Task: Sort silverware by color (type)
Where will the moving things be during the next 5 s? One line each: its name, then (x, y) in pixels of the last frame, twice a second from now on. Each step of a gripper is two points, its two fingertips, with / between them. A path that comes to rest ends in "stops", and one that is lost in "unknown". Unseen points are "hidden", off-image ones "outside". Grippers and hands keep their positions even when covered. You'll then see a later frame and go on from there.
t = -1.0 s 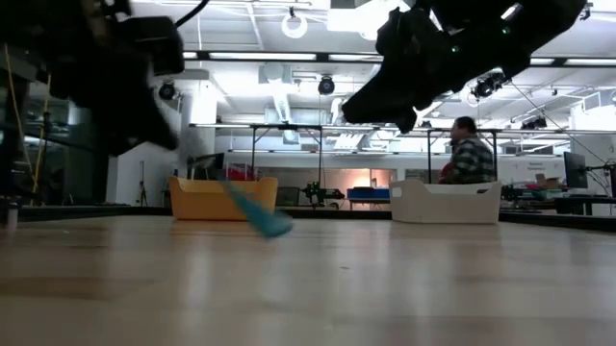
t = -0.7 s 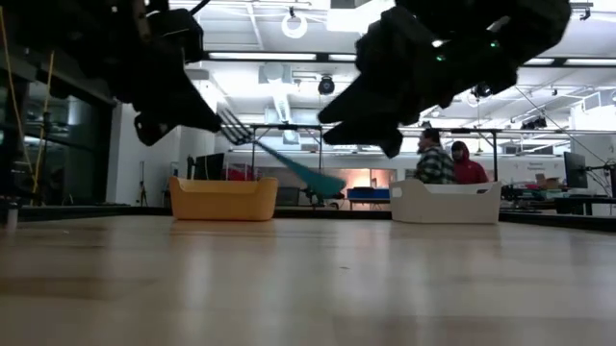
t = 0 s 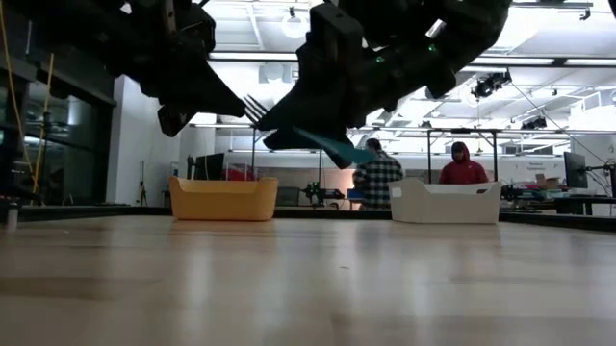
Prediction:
teal-handled fork: (312, 136) (341, 147) (462, 82) hidden hidden hidden hidden hidden hidden hidden hidden
robot's left gripper: (243, 111)/(243, 111) (242, 97)/(242, 94) (209, 102)/(209, 102) (189, 88)/(189, 88) (179, 84)/(179, 84) (172, 99)/(172, 99) (163, 93)/(163, 93) (161, 85)/(161, 85) (161, 87)/(161, 87) stops
robot's right gripper: (259, 128)/(263, 144) (288, 125)/(289, 126) (397, 82)/(397, 82) outside outside outside outside outside (472, 45)/(472, 45) (349, 40)/(349, 40) (338, 60)/(338, 60)

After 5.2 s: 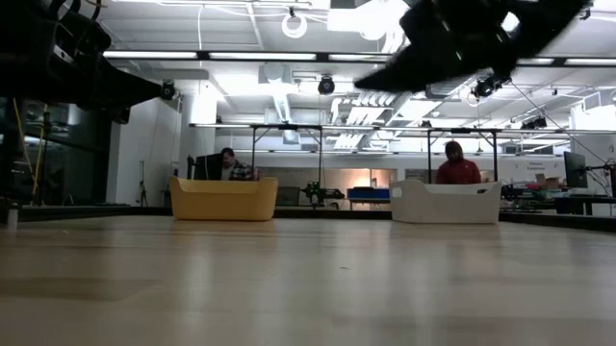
robot's right gripper: (351, 80)/(351, 80) (420, 97)/(420, 97) (445, 120)/(445, 120) (450, 121)/(450, 121) (465, 110)/(465, 110) stops

